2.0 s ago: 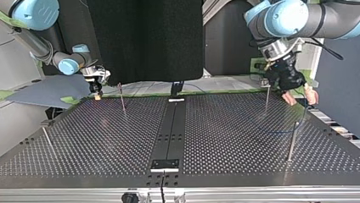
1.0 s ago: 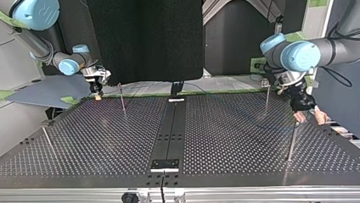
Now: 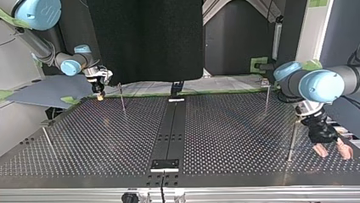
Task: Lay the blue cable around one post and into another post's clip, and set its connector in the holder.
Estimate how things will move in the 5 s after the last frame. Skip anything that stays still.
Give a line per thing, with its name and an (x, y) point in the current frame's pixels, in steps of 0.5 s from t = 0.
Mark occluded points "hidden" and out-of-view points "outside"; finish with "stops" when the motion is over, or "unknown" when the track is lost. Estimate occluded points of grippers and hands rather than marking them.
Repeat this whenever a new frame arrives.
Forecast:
blue cable: (229, 108) (229, 111) (226, 112) (223, 113) (219, 112) (217, 112) (209, 111) (200, 110) (192, 109) stops
robot's left gripper: (331, 149) (331, 144) (319, 136) (313, 143) (314, 144) (311, 144) (312, 144) stops
robot's right gripper: (102, 96) (102, 96) (101, 96) (91, 97) (87, 95) (90, 91) (78, 101) (63, 109) (43, 116) (50, 112) (45, 114)

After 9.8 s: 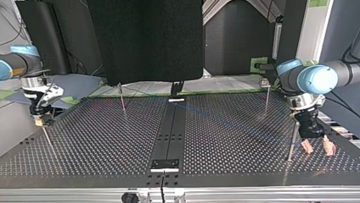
robot's left gripper: (316, 145) (316, 145) (316, 145) (315, 144) (313, 139) (308, 138) (304, 121) (299, 114) (288, 94) (262, 81) (247, 68)

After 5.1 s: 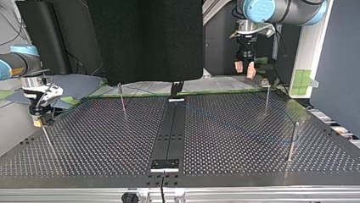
robot's left gripper: (245, 68) (232, 64) (216, 59) (201, 55) (191, 49) (184, 37) stops

